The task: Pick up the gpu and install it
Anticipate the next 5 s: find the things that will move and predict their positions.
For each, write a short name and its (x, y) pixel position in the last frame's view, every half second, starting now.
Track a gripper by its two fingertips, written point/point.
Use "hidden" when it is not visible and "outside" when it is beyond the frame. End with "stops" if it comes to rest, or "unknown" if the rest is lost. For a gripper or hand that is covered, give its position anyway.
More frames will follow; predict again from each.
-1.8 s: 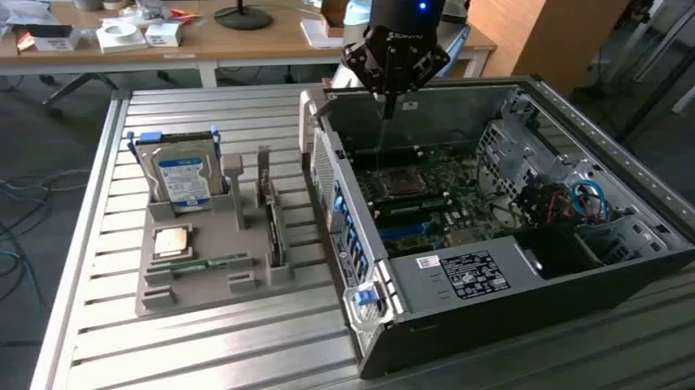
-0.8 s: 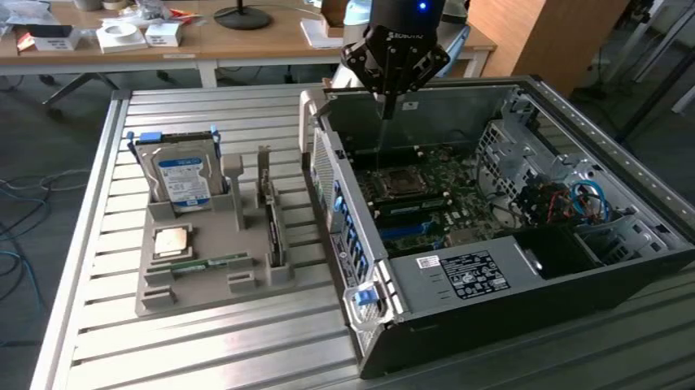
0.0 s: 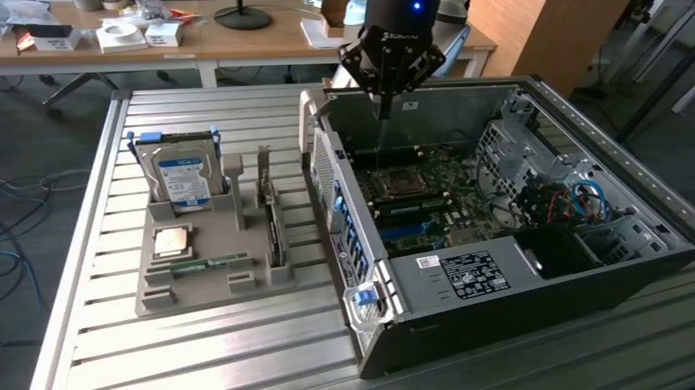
gripper: (380, 115)/(380, 115) (372, 116)/(372, 116) (364, 116)/(364, 116) (357, 117)/(356, 117) (350, 118)/(350, 118) (345, 119)/(344, 119) (340, 119)/(339, 119) (335, 120)/(335, 120) (330, 120)/(329, 121) (322, 121)/(322, 121) (316, 122)/(315, 122)

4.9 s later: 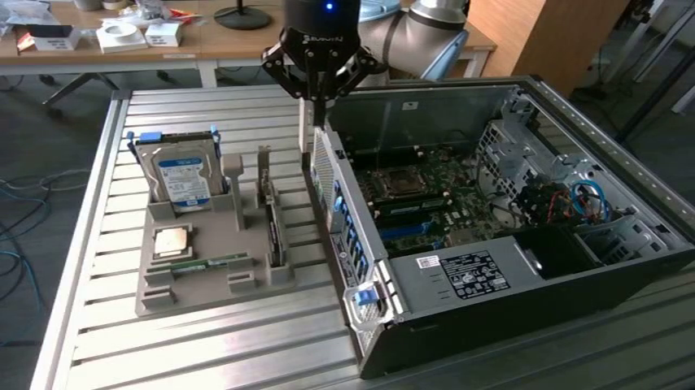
gripper: (317, 122)/(317, 122) (311, 123)/(310, 123) (305, 123)/(304, 123) (298, 124)/(298, 124) (292, 125)/(291, 125) (284, 126)/(284, 126) (277, 127)/(276, 127) (271, 128)/(271, 128) stops

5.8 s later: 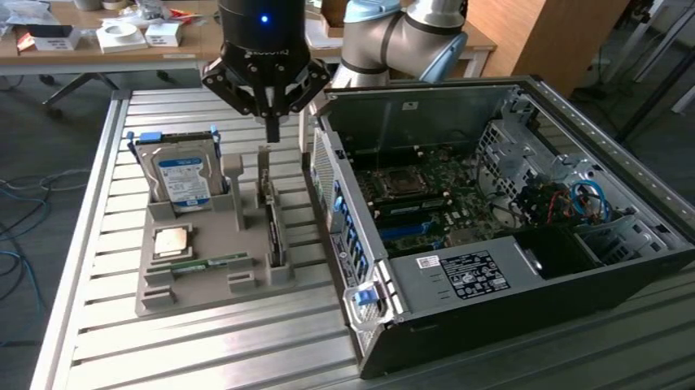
gripper: (273, 139)/(272, 139) (274, 143)/(273, 143) (272, 145)/(272, 145) (268, 147)/(267, 147) (265, 147)/(265, 147) (265, 147)/(265, 147) (265, 147)/(265, 147) (269, 147)/(261, 147) (276, 146)/(254, 148) (277, 149)/(254, 151) (277, 155)/(255, 156)

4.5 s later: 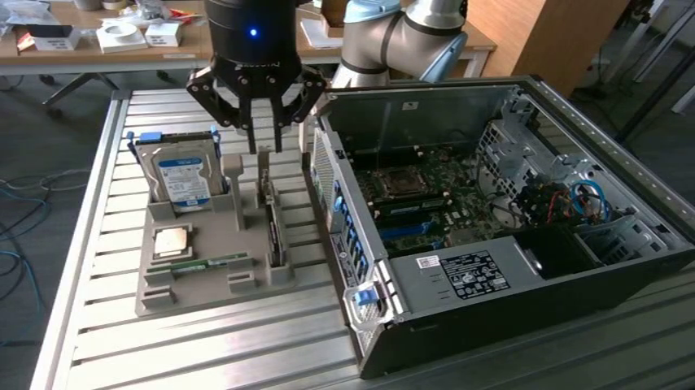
gripper: (277, 149)/(254, 151) (277, 155)/(255, 156) (277, 160)/(255, 162) (277, 166)/(256, 167) (278, 171)/(256, 173) (278, 176)/(257, 177) (278, 181)/(257, 182) (278, 186)/(258, 187) stops

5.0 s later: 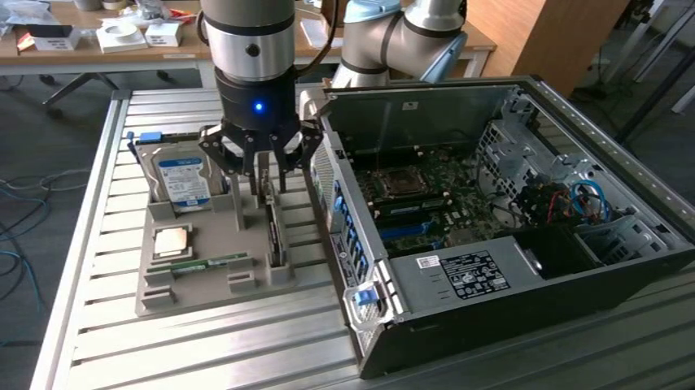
gripper: (281, 189)/(255, 191) (281, 190)/(256, 192) (281, 194)/(256, 196) (281, 198)/(256, 200) (281, 199)/(256, 201) (281, 201)/(257, 204) (282, 206)/(257, 208) (282, 208)/(257, 210) (283, 208)/(259, 210) stops

